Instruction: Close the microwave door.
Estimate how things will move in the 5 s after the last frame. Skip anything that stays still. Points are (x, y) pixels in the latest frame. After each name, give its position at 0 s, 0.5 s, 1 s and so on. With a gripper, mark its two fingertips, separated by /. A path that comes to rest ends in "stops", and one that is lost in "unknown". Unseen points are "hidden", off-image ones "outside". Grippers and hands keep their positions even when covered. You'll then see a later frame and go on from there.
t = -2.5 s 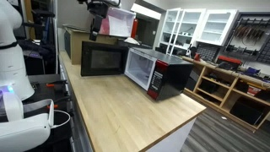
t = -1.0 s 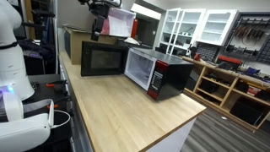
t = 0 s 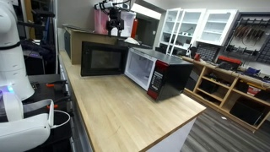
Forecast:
red microwave door with dark window: (104, 59) (104, 59) (104, 59) (104, 59) (104, 59) (109, 61) (119, 64) (129, 68) (134, 69) stops
gripper: (119, 37)/(110, 37) (118, 35)/(107, 35) (112, 34)/(102, 34) (108, 40)/(98, 39) (105, 44)/(95, 42) (107, 48)/(97, 47) (110, 49)/(98, 49) (121, 51)/(109, 53) (127, 44)/(116, 50) (133, 43)/(126, 52) (135, 55)/(132, 59)

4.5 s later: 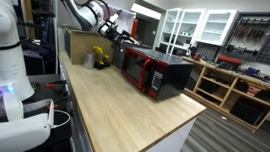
gripper: (133, 43)/(127, 52) (135, 55)/(132, 59) (135, 61)/(135, 61) (140, 62)/(140, 62) (143, 64)/(143, 64) (144, 64)/(144, 64) (144, 62)/(144, 62) (131, 59)/(131, 59) (122, 63)/(117, 65) (125, 51)/(113, 53) (126, 38)/(115, 39)

